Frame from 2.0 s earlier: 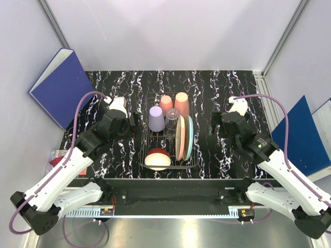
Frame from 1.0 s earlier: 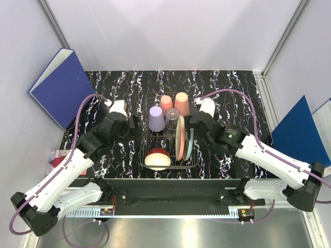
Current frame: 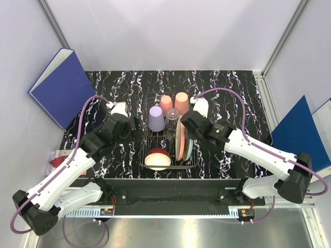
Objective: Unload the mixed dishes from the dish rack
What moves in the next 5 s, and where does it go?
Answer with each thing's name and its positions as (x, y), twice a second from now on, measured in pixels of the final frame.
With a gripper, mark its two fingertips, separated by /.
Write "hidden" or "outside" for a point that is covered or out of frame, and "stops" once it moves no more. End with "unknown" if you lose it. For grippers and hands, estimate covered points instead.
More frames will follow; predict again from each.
cream and blue plate: (188, 138) (189, 138) (191, 136) (194, 118) (197, 111) (187, 102) (173, 91) (170, 95) (169, 97) (147, 97) (120, 88)
robot's left gripper: (124, 134)/(142, 133) (124, 135)/(142, 133) (124, 135)/(143, 133) (125, 134)/(143, 133) (126, 119)/(145, 117) (129, 104)/(146, 104) (135, 97)/(150, 97) (152, 95)/(158, 95) (152, 94)/(153, 93) (135, 91)/(136, 91) (106, 86)/(106, 84)
robot's right gripper: (189, 130)/(197, 129) (189, 132)/(193, 131) (192, 129)/(195, 128) (196, 116)/(199, 115) (208, 103)/(211, 103) (204, 94)/(205, 94) (187, 83)/(187, 84) (184, 88)/(184, 88) (183, 87)/(184, 88) (185, 84)/(191, 90) (207, 94)/(217, 95)

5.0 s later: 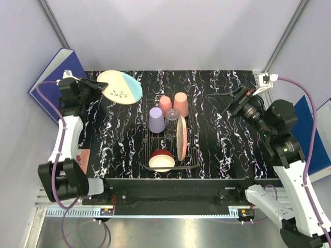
cream and blue plate: (119, 87) (123, 92) (124, 92) (126, 89) (128, 86) (130, 92) (132, 96) stops
robot's left gripper: (106, 85)/(107, 83) (111, 90)/(111, 88) (112, 92)/(113, 90) (114, 87)/(115, 85) (116, 86)/(117, 84) (118, 97)/(120, 92) (118, 105)/(121, 97) (112, 100)/(116, 91) (119, 103)/(129, 95) (112, 120)/(126, 110) (111, 122)/(125, 113)
robot's right gripper: (207, 95)/(218, 96) (203, 106)/(215, 108) (204, 108)/(217, 110) (204, 108)/(217, 110) (203, 108)/(216, 111) (204, 109)/(217, 112) (204, 109)/(218, 112) (202, 110)/(217, 113) (182, 129)/(200, 125) (177, 137)/(195, 133) (181, 135)/(185, 134)

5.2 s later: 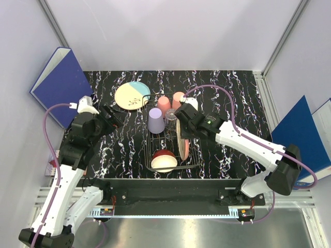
cream and pink plate: (183, 138) (184, 131) (183, 121) (173, 113) (163, 110) (161, 117) (162, 124) (163, 125) (164, 124) (166, 121) (168, 123)
robot's left gripper: (112, 122)/(125, 114) (112, 122)/(126, 114) (122, 116)/(135, 109) (141, 107)/(147, 104) (144, 106)/(148, 104) (151, 108)/(153, 106) (150, 111)/(151, 111) (150, 109)/(151, 109) (153, 107)/(154, 106) (157, 104)/(158, 103) (161, 100)/(162, 99)
robot's right gripper: (183, 134)/(186, 133) (184, 126)/(188, 125) (192, 116)/(194, 116) (184, 104)/(185, 105) (176, 100)/(176, 100) (172, 103)/(172, 104) (175, 103)/(175, 104) (175, 104)/(175, 104) (176, 102)/(177, 103) (179, 106)/(180, 106) (175, 116)/(176, 117)

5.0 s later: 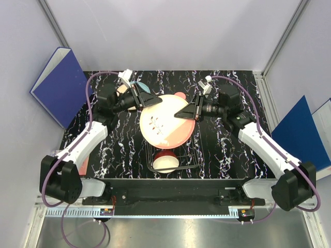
cream and pink plate: (168, 122) (169, 129) (165, 115) (158, 105) (157, 106) (143, 109) (115, 114) (115, 123) (116, 121) (120, 120) (122, 127)
robot's left gripper: (161, 100)/(162, 99) (137, 89)/(141, 81) (140, 101)/(145, 97) (149, 109)/(152, 108) (154, 111)/(154, 111) (136, 109)/(136, 108) (107, 117)/(108, 116) (114, 127)/(114, 125) (115, 126)/(116, 124) (119, 125)/(119, 123) (120, 139)/(123, 133)
robot's right gripper: (175, 116)/(176, 117) (177, 122)/(178, 122) (174, 105)/(175, 106) (166, 101)/(166, 101) (169, 104)/(170, 106) (186, 105)/(195, 108) (206, 112)/(218, 115) (203, 118)/(216, 121) (202, 119)/(215, 123) (201, 122)/(214, 126) (202, 124)/(214, 128)

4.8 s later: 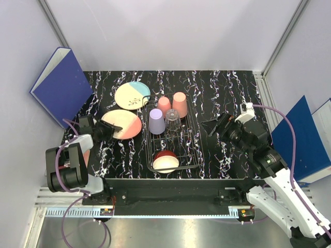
cream and pink plate: (121, 125) (124, 132) stops
robot's left gripper: (120, 133)/(121, 129) (120, 146)/(125, 136) (119, 148)/(126, 134) (120, 147)/(126, 133) (121, 146)/(127, 132) (117, 154)/(125, 140) (118, 135)/(132, 127) (124, 136)/(141, 133) (138, 137)/(155, 144) (154, 137)/(164, 156) (162, 146)/(166, 166)
robot's right gripper: (202, 123)/(214, 127) (201, 125)/(213, 130) (201, 126)/(213, 130) (201, 126)/(213, 130) (200, 127)/(212, 132) (199, 130)/(211, 134) (197, 125)/(212, 128) (200, 130)/(216, 133) (198, 134)/(214, 132) (198, 136)/(215, 134) (199, 137)/(216, 135)

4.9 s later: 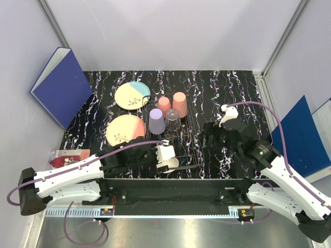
red bowl with cream interior: (165, 162) (165, 162) (161, 158) (160, 158) (162, 158) (163, 159) (162, 159) (160, 157) (165, 156) (170, 154) (173, 151)
robot's left gripper: (161, 146)/(166, 166) (160, 146)/(164, 161) (159, 149)/(159, 149) (158, 148)/(158, 149) (160, 148)/(160, 150) (160, 149)/(161, 151) (160, 150)/(160, 151) (157, 147)/(158, 149) (163, 145)/(164, 147) (166, 143)/(166, 144) (165, 138)/(166, 139)
robot's right gripper: (199, 136)/(216, 134) (199, 137)/(215, 135) (198, 138)/(215, 136) (199, 138)/(215, 137) (197, 140)/(214, 138) (193, 147)/(206, 147) (199, 148)/(199, 148) (195, 146)/(195, 146) (193, 145)/(193, 145) (201, 148)/(201, 148) (201, 148)/(202, 148)

